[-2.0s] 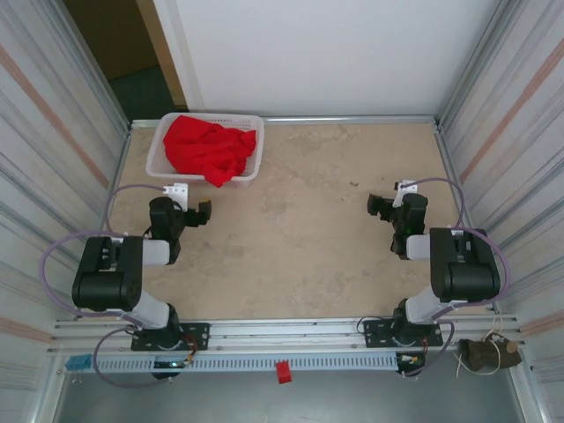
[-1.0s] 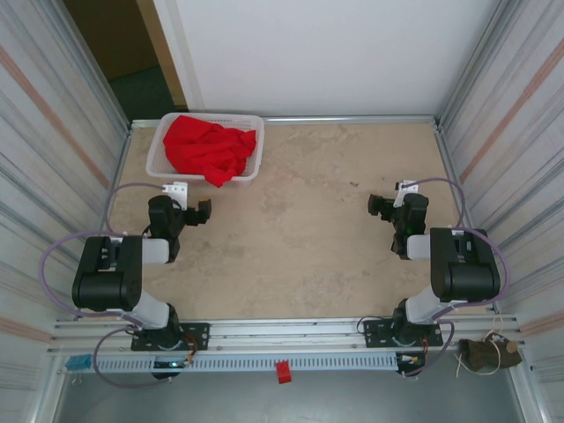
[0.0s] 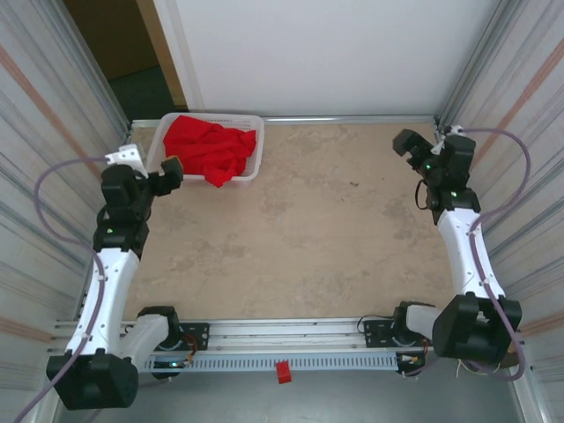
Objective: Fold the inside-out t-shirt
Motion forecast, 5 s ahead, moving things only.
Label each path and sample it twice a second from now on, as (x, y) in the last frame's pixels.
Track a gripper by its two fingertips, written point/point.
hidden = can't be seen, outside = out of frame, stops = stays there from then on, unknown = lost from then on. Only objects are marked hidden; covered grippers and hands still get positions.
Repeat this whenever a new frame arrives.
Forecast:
red t-shirt: (208, 149) (208, 149) (208, 149) (203, 150) (176, 156) (175, 156) (175, 156) (223, 153) (271, 149) (294, 154) (278, 172)
white plastic basket: (205, 147) (205, 147) (205, 147) (199, 148) (172, 154) stops
robot's left gripper: (139, 168)/(173, 160) (155, 153)/(185, 144) (166, 147)/(193, 139) (158, 156)/(185, 147) (124, 159)/(151, 146) (157, 144)/(187, 137) (164, 167)/(191, 161) (176, 166)/(177, 166) (219, 70)/(220, 70) (292, 121)/(293, 121) (237, 140)/(238, 140)
robot's right gripper: (402, 136)/(425, 154) (317, 156)/(336, 166) (279, 159)/(295, 168) (267, 174)/(283, 182) (273, 173)/(291, 181) (278, 169)/(306, 182) (297, 138)/(327, 159) (301, 145)/(327, 166) (342, 151)/(363, 169) (373, 152)/(393, 172) (372, 166)/(393, 186)

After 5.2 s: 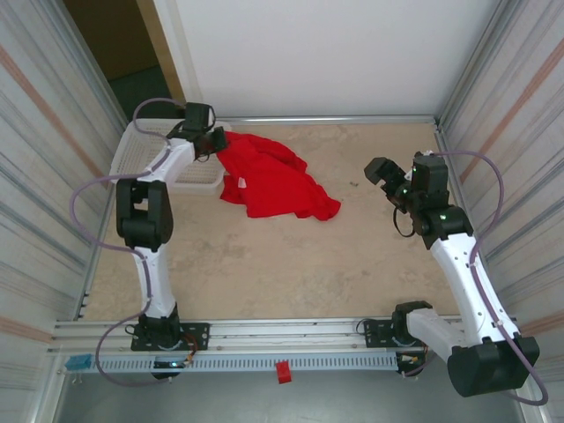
red t-shirt: (272, 179) (278, 172) (289, 171) (309, 190) (307, 197) (307, 197) (307, 197) (310, 180) (319, 136) (328, 100) (337, 78)
robot's left gripper: (219, 142)/(220, 142) (232, 131)/(233, 131) (308, 108)/(309, 107) (246, 148)/(265, 137) (270, 198)/(294, 199) (269, 218)/(285, 221) (271, 223)/(271, 223) (256, 209)/(257, 209) (211, 50)/(211, 50) (181, 45)/(181, 45) (226, 53)/(226, 53)
robot's right gripper: (371, 167)/(392, 186) (361, 175)/(381, 192) (365, 178)/(387, 192) (365, 189)/(387, 202) (346, 221)/(365, 229) (348, 243)/(360, 247) (341, 243)/(353, 248) (342, 240)/(342, 240) (444, 75)/(444, 75) (470, 64)/(470, 64) (413, 68)/(413, 68)

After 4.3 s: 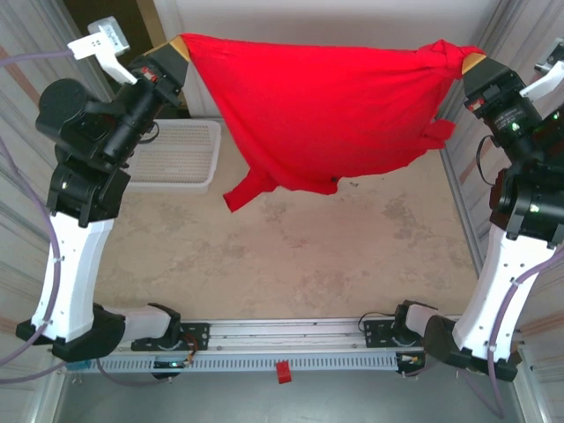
red t-shirt: (324, 109) (334, 87) (343, 64) (328, 108) (317, 172) (313, 194) (307, 199) (297, 205) (289, 211) stops
robot's left gripper: (181, 41)/(181, 41) (211, 49)/(211, 49) (219, 29)/(219, 29) (221, 149)/(221, 149) (213, 243)/(213, 243) (194, 241)/(214, 231) (247, 197)/(270, 198) (240, 219)/(263, 218) (228, 230)/(253, 231) (276, 261)/(292, 282) (294, 278)/(306, 301)
robot's right gripper: (475, 58)/(475, 58) (431, 76)/(431, 76) (443, 11)/(443, 11) (391, 182)/(391, 182) (372, 261)/(372, 261) (376, 245)/(387, 256) (354, 246)/(368, 254) (345, 249)/(360, 257) (332, 245)/(348, 250) (355, 244)/(371, 253) (363, 239)/(377, 250)

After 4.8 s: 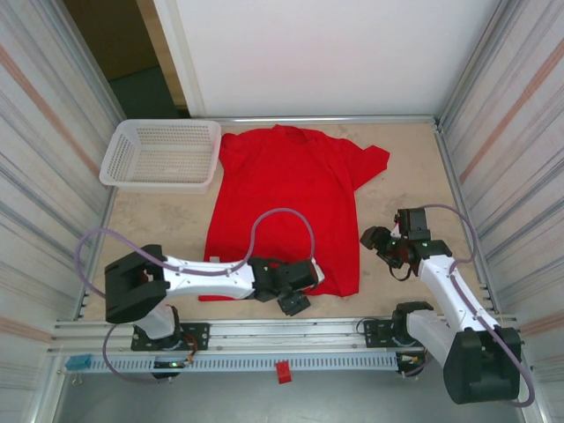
red t-shirt: (289, 211) (291, 209) (292, 207) (293, 206) (293, 206) (293, 206) (293, 206) (293, 206) (296, 204) stops
robot's left gripper: (289, 278)/(301, 301) (300, 287)/(304, 294) (315, 257)/(315, 257) (315, 244)/(315, 244) (317, 240)/(317, 240) (317, 250)/(317, 250) (299, 251)/(313, 270) (303, 250)/(319, 270) (309, 220)/(310, 220) (306, 224)/(306, 224) (306, 227)/(306, 227)
robot's right gripper: (364, 240)/(378, 251) (362, 236)/(375, 248) (348, 237)/(361, 250) (331, 241)/(342, 262) (321, 232)/(329, 257) (326, 232)/(326, 232) (327, 230)/(327, 230) (327, 231)/(327, 231) (332, 228)/(334, 238) (298, 265)/(298, 265) (314, 242)/(314, 242)

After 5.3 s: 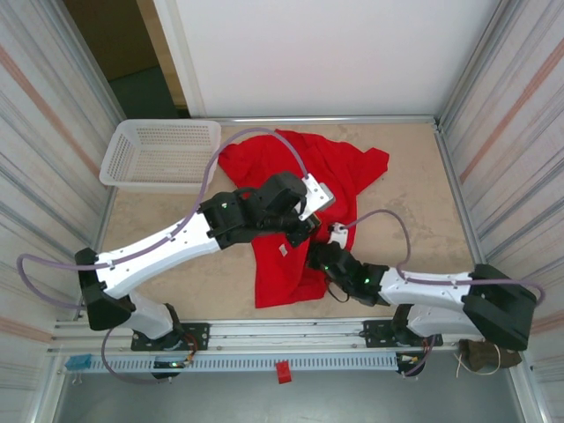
red t-shirt: (299, 206) (300, 207) (301, 209) (306, 208) (323, 201) (330, 200) (331, 203) (333, 206) (334, 209) (335, 212) (336, 215)
robot's left gripper: (317, 220)/(317, 221) (326, 214)/(326, 214) (333, 215)/(333, 215) (334, 210)/(335, 211) (343, 215)/(344, 215) (333, 203)/(333, 204) (354, 206)/(354, 206) (378, 226)/(378, 226) (403, 245)/(403, 245) (373, 252)/(373, 252) (399, 260)/(399, 261)
robot's right gripper: (306, 243)/(306, 243) (285, 251)/(285, 251) (280, 233)/(280, 233) (273, 237)/(273, 237) (305, 213)/(305, 213) (319, 216)/(319, 216) (311, 205)/(311, 205) (323, 199)/(323, 199) (327, 189)/(327, 189) (354, 211)/(354, 211) (342, 195)/(342, 195)

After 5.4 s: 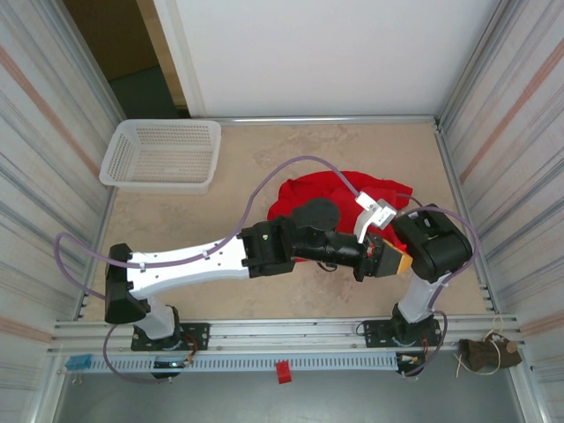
red t-shirt: (337, 214) (335, 212) (337, 229) stops
robot's left gripper: (410, 264)/(410, 264) (410, 264)/(410, 264) (421, 254)/(421, 254) (433, 237)/(433, 237) (443, 247)/(443, 247) (444, 250)/(444, 250) (439, 245)/(439, 245) (438, 244)/(438, 244) (438, 244)/(438, 244) (438, 243)/(438, 243) (427, 208)/(427, 208)
robot's right gripper: (336, 193)/(342, 202) (319, 188)/(326, 198) (335, 197)/(342, 209) (321, 191)/(330, 204) (322, 194)/(326, 202) (316, 193)/(321, 202) (308, 194)/(310, 201) (307, 191)/(309, 201) (305, 193)/(305, 193) (304, 187)/(305, 198) (304, 191)/(306, 203)

